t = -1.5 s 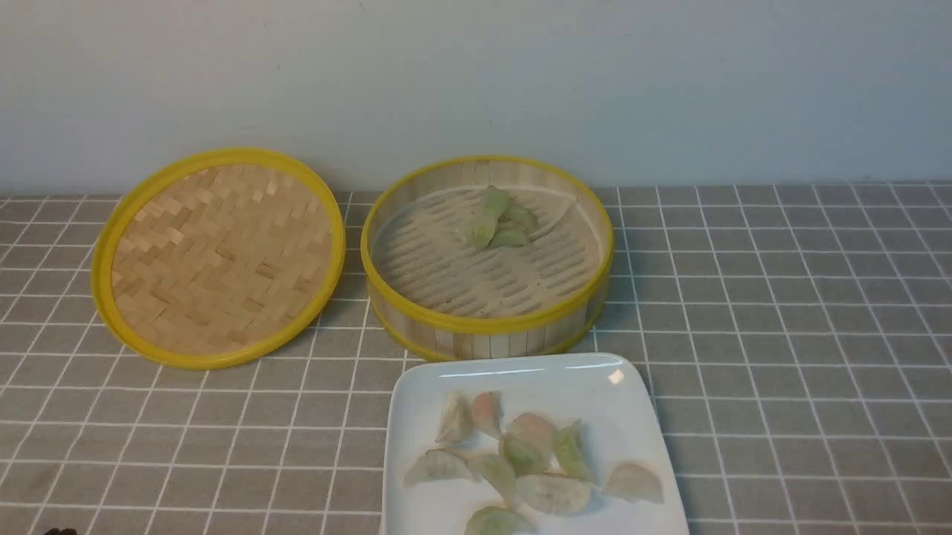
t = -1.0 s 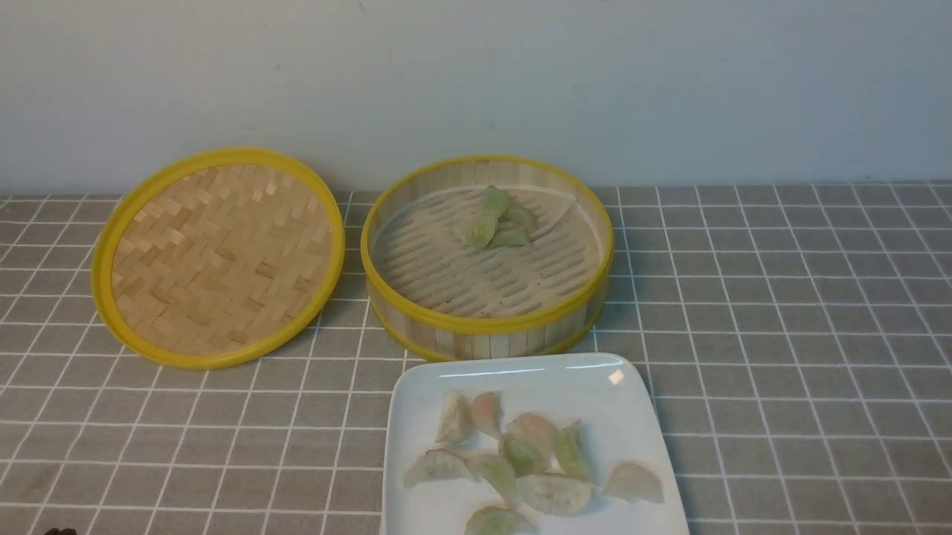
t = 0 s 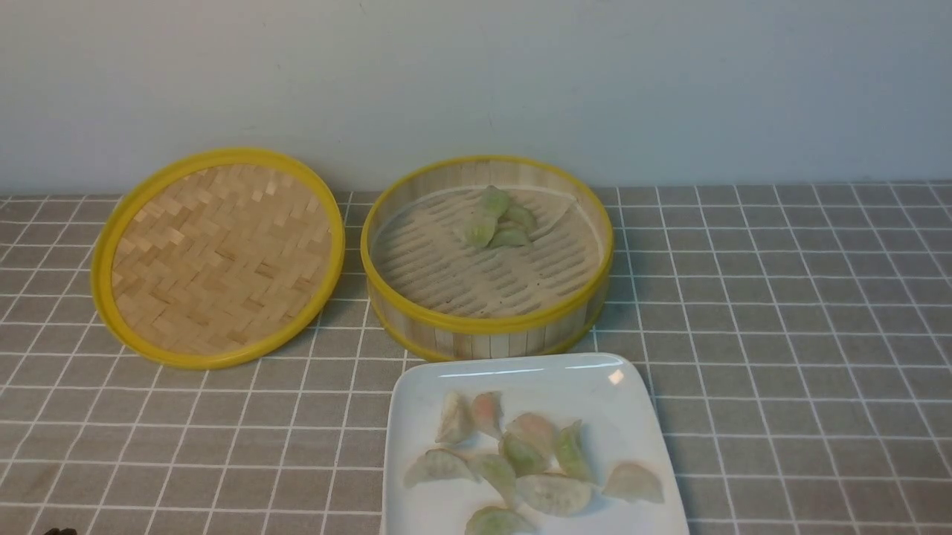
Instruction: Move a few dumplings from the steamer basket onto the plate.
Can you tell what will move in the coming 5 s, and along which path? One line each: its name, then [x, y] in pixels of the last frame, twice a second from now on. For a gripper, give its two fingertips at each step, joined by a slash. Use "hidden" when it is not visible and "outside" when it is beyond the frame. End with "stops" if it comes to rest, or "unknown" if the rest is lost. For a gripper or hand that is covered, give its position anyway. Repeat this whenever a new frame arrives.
robot's left gripper: outside outside outside [55, 488]/[56, 488] outside [227, 348]/[227, 348] [307, 365]/[307, 365] [306, 348]/[306, 348] stops
robot's right gripper: outside outside outside outside outside [765, 184]/[765, 184] [592, 186]/[594, 185] [525, 220]/[550, 209] [506, 243]/[534, 228] [516, 250]/[525, 243] [547, 226]/[555, 221]

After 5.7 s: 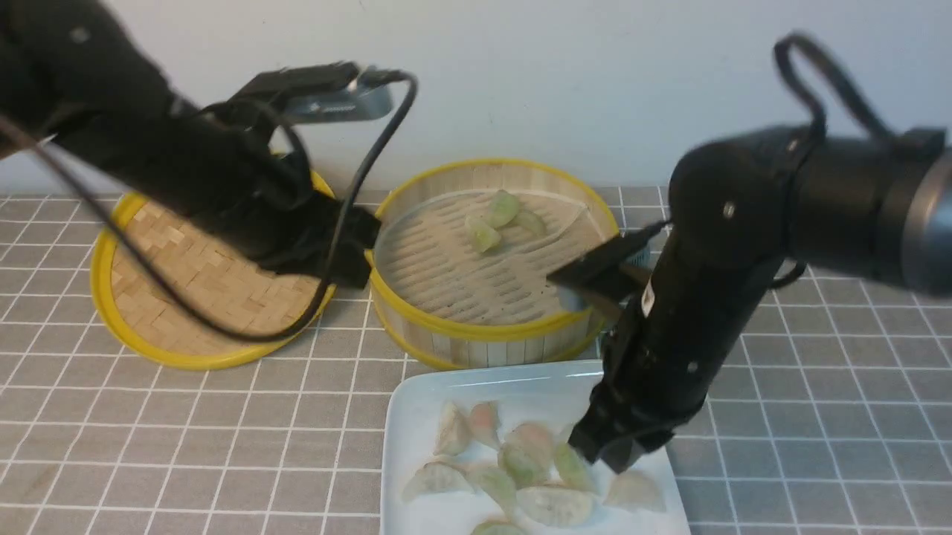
green dumpling: [482, 233] hidden hidden hidden hidden hidden hidden [504, 489] hidden hidden [486, 490]
robot's left gripper: [361, 279]/[361, 279] [444, 218]/[444, 218] [464, 220]/[487, 229] [462, 229]/[503, 244] [468, 242]/[481, 247] [457, 182]/[472, 188] [448, 128]/[465, 134] [462, 463]/[478, 477] [443, 482]/[481, 517] [435, 495]/[440, 500] [415, 362]/[415, 362]
robot's right gripper: [615, 451]/[624, 444] [594, 475]/[612, 465] [578, 464]/[625, 438] [593, 407]/[641, 377] [602, 403]/[649, 371] [616, 372]/[665, 338] [667, 306]/[723, 269] [804, 255]/[874, 216] [951, 282]/outside outside outside

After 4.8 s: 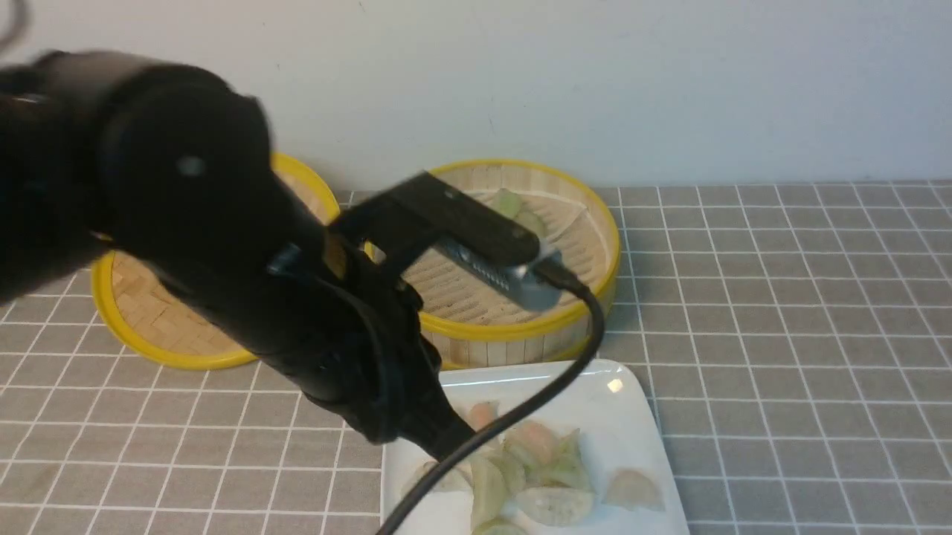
robot's left gripper: [430, 425]/[430, 425] [315, 396]/[315, 396] [217, 494]/[217, 494] [213, 490]/[213, 490] [190, 464]/[190, 464] [53, 520]/[53, 520] outside stops

